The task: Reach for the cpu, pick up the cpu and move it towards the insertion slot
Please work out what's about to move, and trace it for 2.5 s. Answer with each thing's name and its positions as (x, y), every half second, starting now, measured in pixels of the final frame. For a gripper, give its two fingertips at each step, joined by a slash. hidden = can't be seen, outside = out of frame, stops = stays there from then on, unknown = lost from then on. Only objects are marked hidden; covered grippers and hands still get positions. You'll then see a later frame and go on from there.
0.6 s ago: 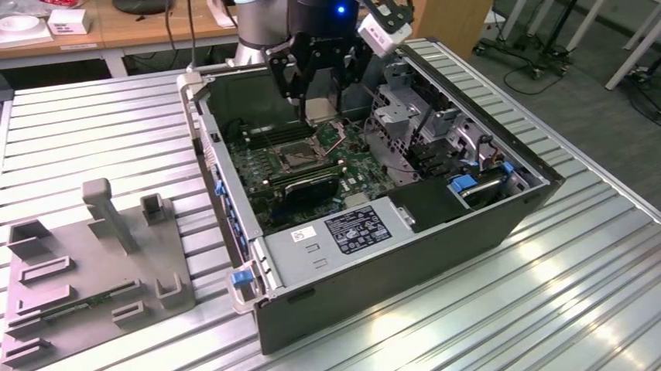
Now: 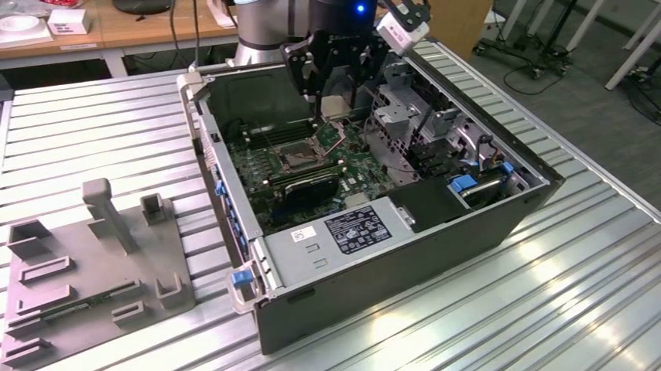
square silver CPU chip: (334, 106) (342, 105) (350, 103) stops
gripper: (346, 107)/(318, 114) (353, 106)/(325, 113) (362, 104)/(335, 111) stops

